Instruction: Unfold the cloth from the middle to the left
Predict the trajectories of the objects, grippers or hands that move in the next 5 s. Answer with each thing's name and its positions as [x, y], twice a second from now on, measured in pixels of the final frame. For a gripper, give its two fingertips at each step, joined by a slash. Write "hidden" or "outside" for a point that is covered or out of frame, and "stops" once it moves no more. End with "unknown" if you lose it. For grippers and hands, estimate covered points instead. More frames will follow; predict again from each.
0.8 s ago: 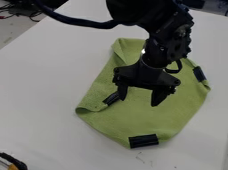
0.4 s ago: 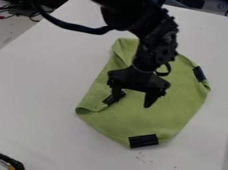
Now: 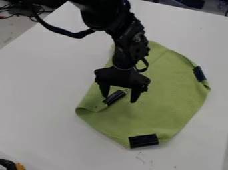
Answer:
green cloth with black tape: [144, 92] [144, 91] [143, 90] [142, 92] [141, 92] [141, 92] [141, 92] [141, 92] [141, 92] [138, 94] [131, 96]
black robot gripper: [106, 98]/[132, 103] [111, 100]/[125, 102] [113, 101]/[120, 101] [107, 95]/[123, 97] [102, 90]/[123, 95] [108, 93]/[118, 95] [104, 90]/[124, 93] [105, 91]/[125, 95] [114, 97]/[119, 97] [108, 91]/[113, 91] [84, 90]/[95, 89]

